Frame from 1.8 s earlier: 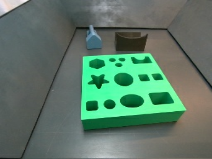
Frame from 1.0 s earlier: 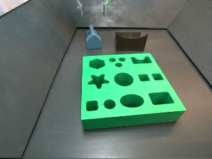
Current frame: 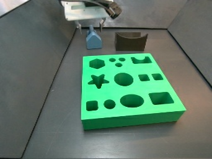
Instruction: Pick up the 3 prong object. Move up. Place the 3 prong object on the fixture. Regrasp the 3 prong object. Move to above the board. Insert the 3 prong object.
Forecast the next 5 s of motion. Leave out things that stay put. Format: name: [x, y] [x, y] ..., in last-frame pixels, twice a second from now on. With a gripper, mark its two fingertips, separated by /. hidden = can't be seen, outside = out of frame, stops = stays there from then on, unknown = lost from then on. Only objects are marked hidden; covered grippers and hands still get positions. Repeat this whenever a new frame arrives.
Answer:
blue three-prong object: [93, 38] [93, 38] [92, 38] [91, 38] [90, 38] [90, 33] [90, 26] [90, 16] [89, 7] [90, 1] [99, 1]
gripper: [100, 32]/[83, 34] [98, 38]/[82, 40] [99, 39]/[82, 41] [94, 39]/[87, 40] [93, 38]/[86, 39] [93, 36]/[86, 36] [94, 28]/[86, 28] [94, 19]/[85, 20] [93, 9]/[84, 10] outside/[84, 1] [103, 3]/[92, 4]

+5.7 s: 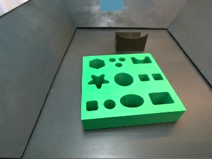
blue three-prong object: [111, 2] [123, 1] [128, 1] [131, 4] [134, 8] [134, 20] [134, 32] stops
gripper: [118, 6]/[107, 7] [127, 4]/[116, 6] [134, 4]/[124, 5] [140, 4]/[130, 5] [138, 14]/[129, 14] [137, 32]/[128, 32] [140, 40]/[124, 39] [144, 30]/[124, 29] [147, 14]/[126, 13] [156, 1]/outside outside

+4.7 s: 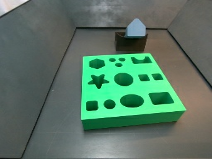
blue three-prong object: [134, 32] [134, 32] [134, 32] [134, 32] [134, 32] [134, 32] [134, 32] [134, 32] [136, 26] [140, 17] [145, 4]
gripper: outside outside outside outside outside outside [149, 4]/[126, 2] [146, 22]/[124, 22] [140, 34]/[128, 34] [145, 22]/[135, 22] [153, 4]/[142, 4]

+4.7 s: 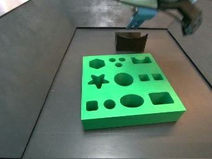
blue three-prong object: [142, 13] [145, 1] [138, 0] [122, 1] [108, 1] [108, 2] [118, 6] [122, 19] [123, 27] [124, 24] [124, 29]
gripper: [148, 15]/[138, 15] outside outside outside outside outside outside [132, 15]/[119, 10] [130, 25]/[119, 19] [129, 22]/[120, 17] [130, 27]/[120, 22]

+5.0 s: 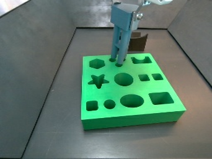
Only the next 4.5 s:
blue three-prong object: [124, 29] [123, 31] [124, 31] [122, 31] [119, 31] stops
gripper: [130, 27]/[120, 22] [129, 29]/[119, 24] [130, 29]/[121, 24] [132, 27]/[122, 23] [125, 28]/[115, 24] stops

